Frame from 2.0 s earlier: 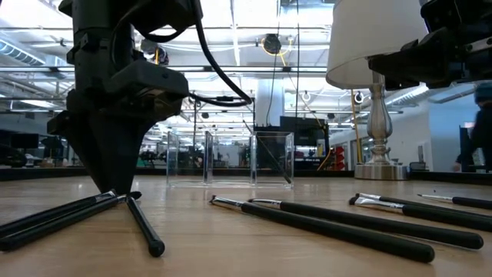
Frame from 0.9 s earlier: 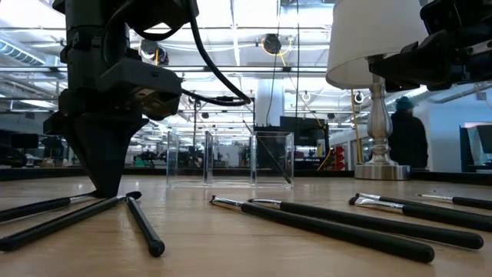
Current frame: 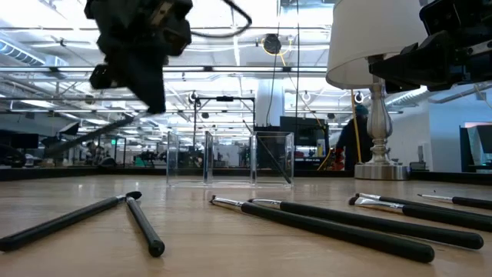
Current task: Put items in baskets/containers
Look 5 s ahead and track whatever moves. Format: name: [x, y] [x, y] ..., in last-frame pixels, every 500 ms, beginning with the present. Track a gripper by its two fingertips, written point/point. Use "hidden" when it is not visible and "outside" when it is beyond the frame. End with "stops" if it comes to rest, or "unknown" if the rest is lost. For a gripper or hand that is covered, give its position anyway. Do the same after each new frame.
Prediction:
black makeup brush: [97, 133] [167, 90] [189, 86] [204, 105] [206, 121] [207, 134] [207, 142] stops
clear three-compartment organizer: [230, 159] [230, 159] [230, 159] [230, 159] [230, 159] [230, 159] [234, 159] stops
robot's left gripper: [168, 109]/[168, 109] [195, 55]/[195, 55] [197, 56]/[197, 56] [212, 67]/[212, 67] [217, 77]/[217, 77] [218, 94]/[218, 94] [221, 100]/[221, 100] [215, 85]/[223, 90] [212, 53]/[213, 52] [194, 126]/[194, 126] [187, 142]/[187, 142]
robot's right gripper: [366, 67]/[366, 67] [366, 69]/[366, 69] [368, 81]/[368, 81] [368, 86]/[368, 86] stops

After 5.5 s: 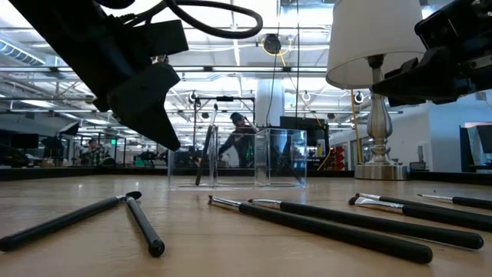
robot's left gripper: [179, 146]/[179, 146] [173, 146]/[173, 146] [170, 140]/[170, 141] [178, 136]/[179, 137] [180, 142]/[181, 142] [225, 72]/[225, 72] outside outside outside outside outside
robot's right gripper: [369, 87]/[369, 87] [369, 87]/[369, 87] [369, 86]/[369, 86] [368, 84]/[368, 84] [368, 84]/[368, 84] [368, 83]/[368, 83] [358, 84]/[358, 84] [354, 84]/[354, 84] [353, 84]/[353, 84] [350, 53]/[350, 53] [325, 59]/[325, 59]

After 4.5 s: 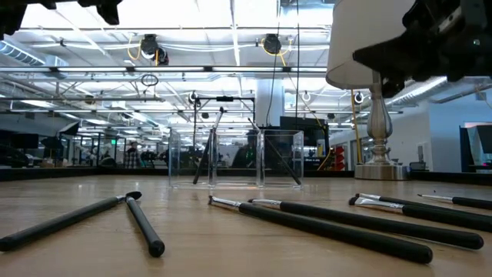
robot's right gripper: [350, 53]/[350, 53] [325, 59]/[325, 59] [324, 51]/[324, 51] [316, 62]/[316, 62] [316, 46]/[316, 46] [318, 43]/[318, 43] [314, 52]/[314, 52] [343, 60]/[343, 60] [381, 109]/[381, 109] [386, 134]/[386, 134] [394, 136]/[390, 140]

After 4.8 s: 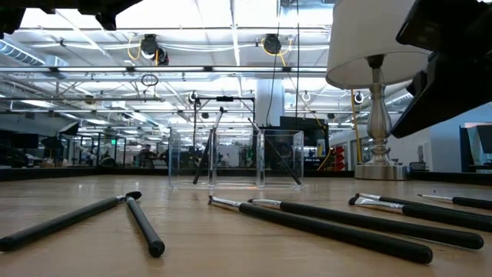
fine-tipped black makeup brush: [467, 202] [467, 202] [467, 202] [465, 202] [461, 202] [458, 202] [456, 202] [455, 202] [443, 191] [446, 188] [447, 187]
robot's right gripper: [386, 133]/[386, 134] [466, 161]/[451, 173] outside [473, 237]/[471, 238] [469, 253]/[460, 247] [445, 245]/[444, 245] [446, 246]/[442, 244] [436, 223]/[425, 217] [449, 192]/[436, 189] [417, 157]/[417, 154] [437, 200]/[437, 200]

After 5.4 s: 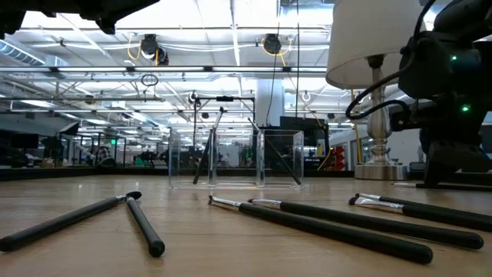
robot's right gripper: [438, 203]/[438, 202] [432, 202]/[432, 202] [430, 204]/[430, 204] [430, 206]/[430, 206] [421, 198]/[421, 198] [403, 179]/[403, 179] [418, 138]/[414, 137] [433, 156]/[415, 154] [459, 189]/[439, 185] [468, 211]/[448, 206] [479, 223]/[470, 221]

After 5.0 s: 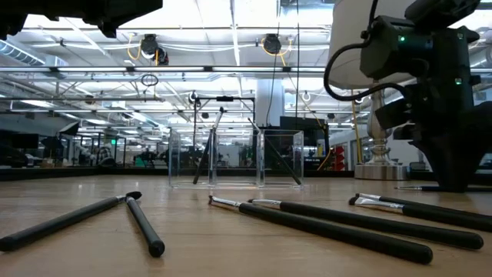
fine-tipped black makeup brush: [450, 189] [447, 189] [443, 186] [388, 134] [320, 71] [276, 47] [267, 82] [258, 118] [256, 125] [266, 146] [268, 150]
robot's right gripper: [479, 223]/[470, 221] [463, 214]/[462, 214] [435, 192]/[435, 192] [421, 166]/[421, 166] [302, 30]/[302, 30] [262, 52]/[262, 52] [251, 97]/[252, 97] [253, 129]/[253, 129] [254, 130]/[254, 130] [253, 129]/[256, 131] [302, 23]/[302, 28]

